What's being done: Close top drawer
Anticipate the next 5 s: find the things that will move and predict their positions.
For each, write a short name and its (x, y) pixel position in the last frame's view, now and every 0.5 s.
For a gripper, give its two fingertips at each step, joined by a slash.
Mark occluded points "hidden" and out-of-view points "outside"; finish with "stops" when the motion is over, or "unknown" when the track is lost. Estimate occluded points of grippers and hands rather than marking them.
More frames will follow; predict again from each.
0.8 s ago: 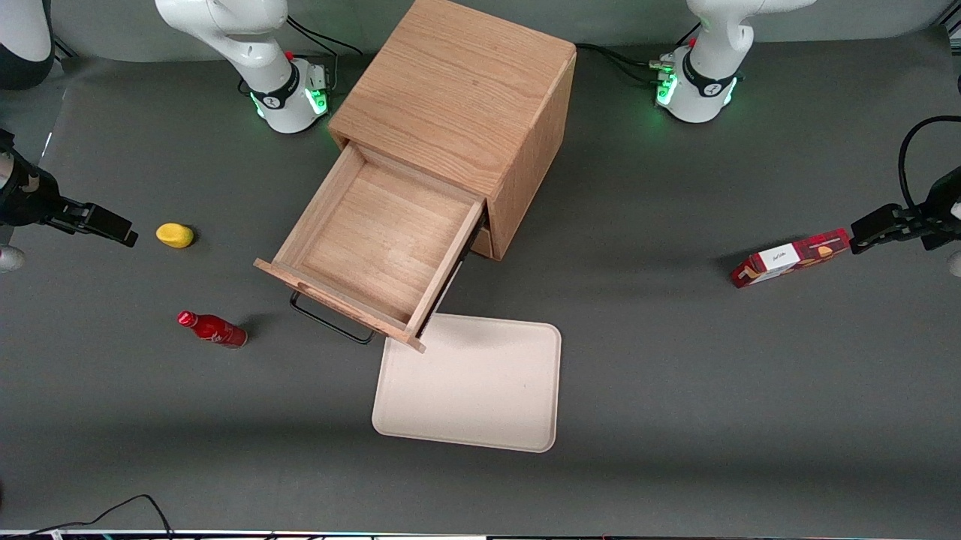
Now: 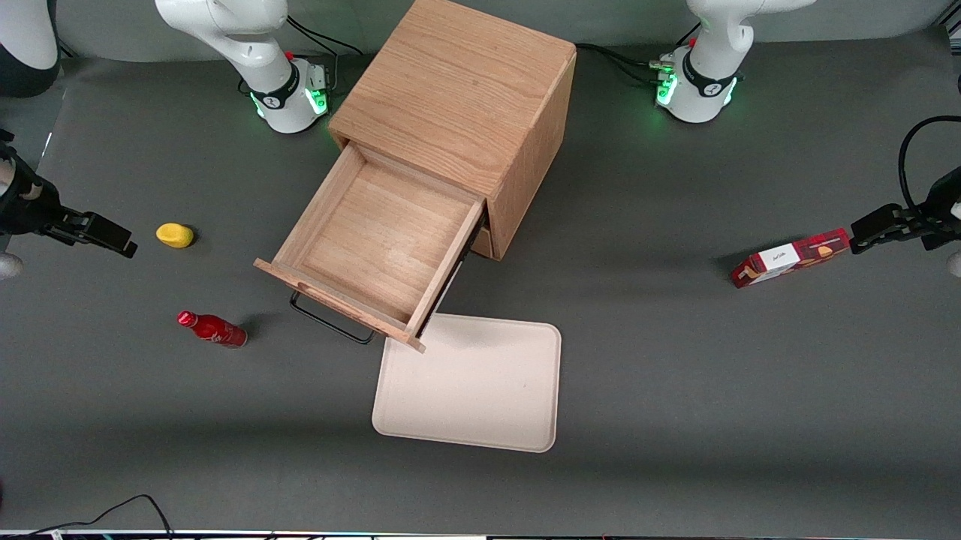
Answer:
wooden top drawer with black handle: (378, 243) (378, 243) (378, 243) (378, 243) (378, 243) (378, 243) (381, 238) (387, 228) (397, 213) (406, 199) (415, 186)
gripper: (80, 240)/(133, 251) (125, 288)/(181, 286) (218, 343)/(267, 322) (269, 360)/(303, 327) (285, 356)/(313, 321) (291, 352)/(318, 317) (307, 345)/(332, 309) (317, 334)/(341, 299) (335, 314)/(359, 278) (346, 296)/(371, 261) (353, 278)/(378, 242)

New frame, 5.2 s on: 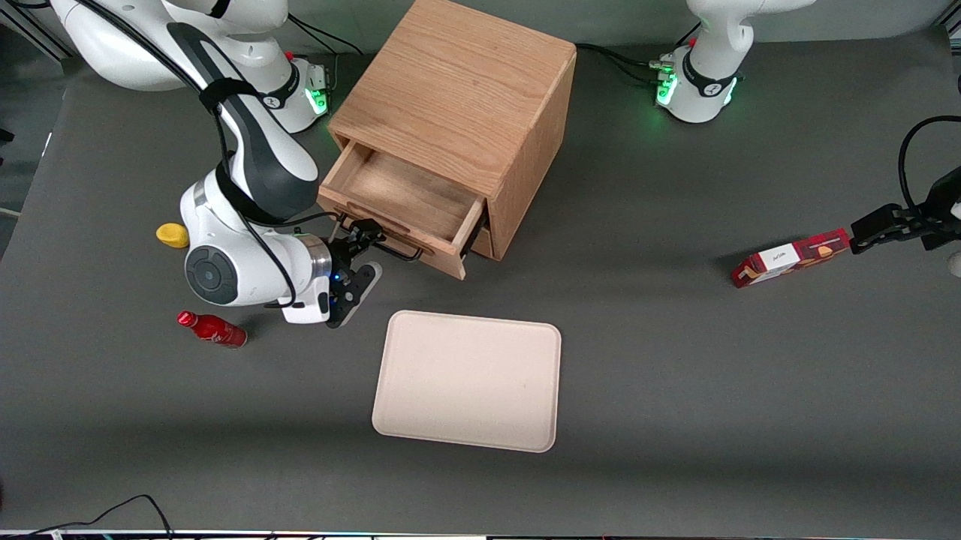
wooden top drawer with black handle: (419, 180) (425, 170) (433, 159) (436, 154) (438, 151) stops
gripper: (357, 272)/(382, 236) (370, 260)/(396, 225) (370, 245)/(397, 210) (377, 235)/(404, 200) (380, 232)/(408, 198) (382, 226)/(410, 192) (383, 223)/(411, 190) (381, 223)/(410, 190) (363, 240)/(396, 206) (263, 263)/(314, 245) (155, 267)/(209, 269)

